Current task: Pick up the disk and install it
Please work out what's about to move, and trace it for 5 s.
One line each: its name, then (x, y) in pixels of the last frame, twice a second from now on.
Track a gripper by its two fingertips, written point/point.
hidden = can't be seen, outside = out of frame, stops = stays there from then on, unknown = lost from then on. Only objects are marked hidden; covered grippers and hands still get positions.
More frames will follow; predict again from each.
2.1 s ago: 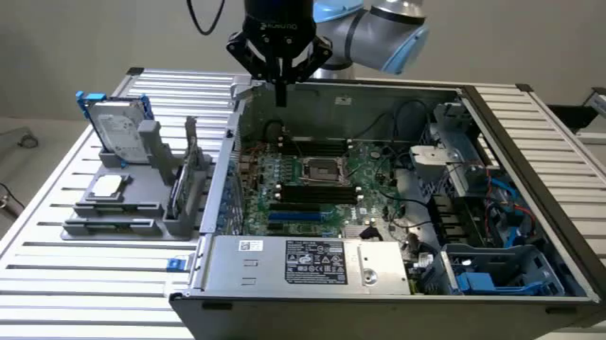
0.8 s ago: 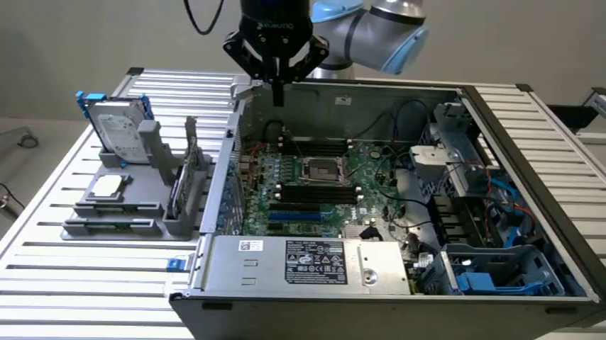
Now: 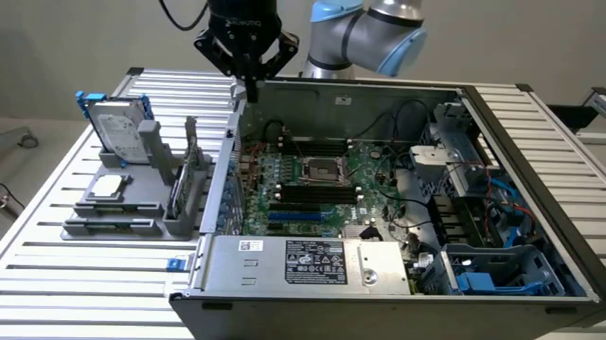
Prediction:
gripper: (257, 103)/(257, 103) (242, 101)/(242, 101) (227, 99)/(226, 99) (212, 97)/(212, 97) (198, 94)/(197, 94) (184, 91)/(184, 91) (171, 88)/(170, 88) (158, 85)/(158, 85) (146, 82)/(145, 82) (134, 79)/(133, 79) (121, 77)/(121, 77)

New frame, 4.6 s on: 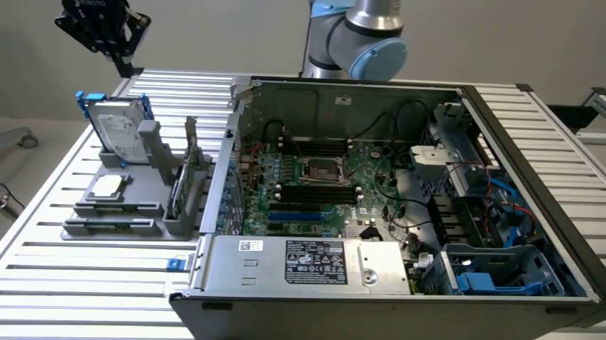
gripper: (131, 78)/(131, 78) (119, 76)/(119, 76) (107, 76)/(106, 76) (94, 75)/(94, 75) stops

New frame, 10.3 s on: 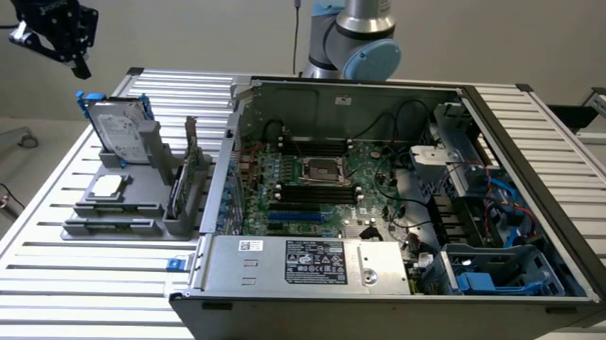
gripper: (86, 80)/(85, 80) (86, 80)/(86, 80) (87, 81)/(86, 81) (87, 81)/(87, 81) (87, 82)/(87, 82) (88, 84)/(88, 84) (89, 85)/(89, 85) (90, 81)/(87, 88) (93, 78)/(87, 91) (95, 81)/(89, 96) (98, 86)/(91, 101)

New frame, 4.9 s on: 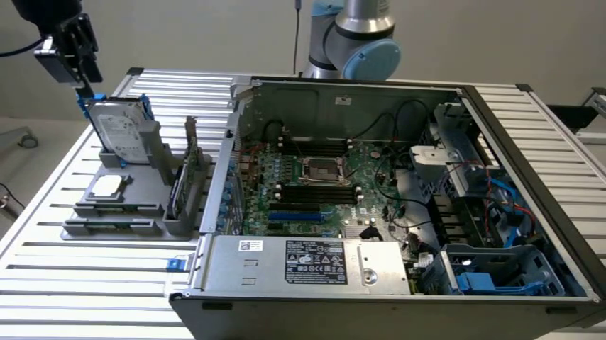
gripper: (98, 85)/(91, 100) (100, 89)/(93, 104) (103, 92)/(94, 107) (105, 96)/(96, 111) (107, 100)/(98, 116) (109, 104)/(100, 120) (110, 108)/(102, 123) stops

